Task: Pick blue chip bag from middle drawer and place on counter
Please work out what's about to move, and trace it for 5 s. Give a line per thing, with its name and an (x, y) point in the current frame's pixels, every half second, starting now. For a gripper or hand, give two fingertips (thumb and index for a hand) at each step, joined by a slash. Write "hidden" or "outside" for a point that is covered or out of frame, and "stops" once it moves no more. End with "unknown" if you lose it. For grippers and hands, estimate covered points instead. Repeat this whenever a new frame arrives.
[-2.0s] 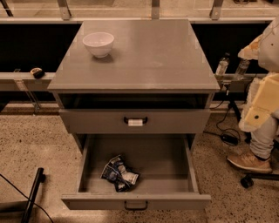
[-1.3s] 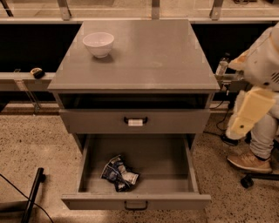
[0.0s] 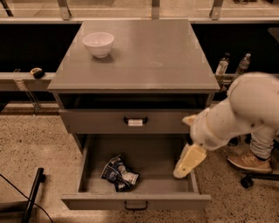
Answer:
robot gripper with yellow fingers: (177, 175)/(183, 120) (167, 173)/(176, 121) (156, 174)/(167, 125) (149, 185)/(157, 138) (146, 189)/(155, 143) (138, 184)/(149, 142) (130, 184)/(142, 146) (124, 185)/(137, 151) (120, 184)/(133, 154) (117, 182)/(130, 157) (120, 176)/(129, 159)

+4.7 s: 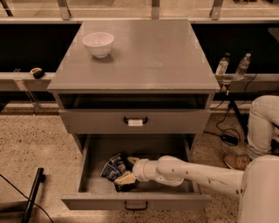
blue chip bag: (119, 172) (121, 168) (123, 165) (134, 164) (145, 169) (162, 151) (179, 133) (191, 110) (188, 86) (184, 67) (178, 54)
robot gripper with yellow fingers: (116, 182)/(129, 159) (121, 174)/(130, 159) (127, 166)/(131, 160) (139, 166)/(143, 161) (151, 172)/(155, 165) (170, 155)/(173, 147) (188, 137)/(192, 128) (201, 114)/(204, 104) (196, 88)/(201, 79) (190, 69)/(196, 62) (184, 55)/(189, 49)
human hand: outside outside outside outside outside outside outside (254, 124)/(256, 130) (254, 134)/(256, 143) (257, 152)/(260, 161) (266, 172)/(269, 179)

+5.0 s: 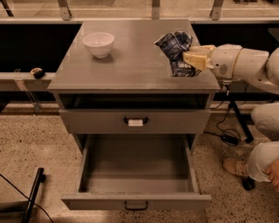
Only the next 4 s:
blue chip bag: (178, 54) (174, 49) (169, 40) (167, 35) (168, 40) (169, 42) (170, 45) (175, 44) (174, 44)
robot gripper with yellow fingers: (184, 55)/(189, 49) (179, 51)/(185, 45) (173, 42)/(179, 37) (168, 36)/(174, 32) (169, 40)/(174, 37) (165, 41)/(175, 35) (161, 42)/(177, 34) (160, 46)/(190, 28) (174, 49)/(204, 17)
human hand: (266, 172)/(269, 179) (262, 165)/(263, 178) (258, 156)/(261, 170) (255, 147)/(260, 160) (254, 142)/(258, 154) (253, 142)/(257, 155) (252, 143)/(256, 155) (251, 139)/(253, 150) (247, 129)/(244, 134)

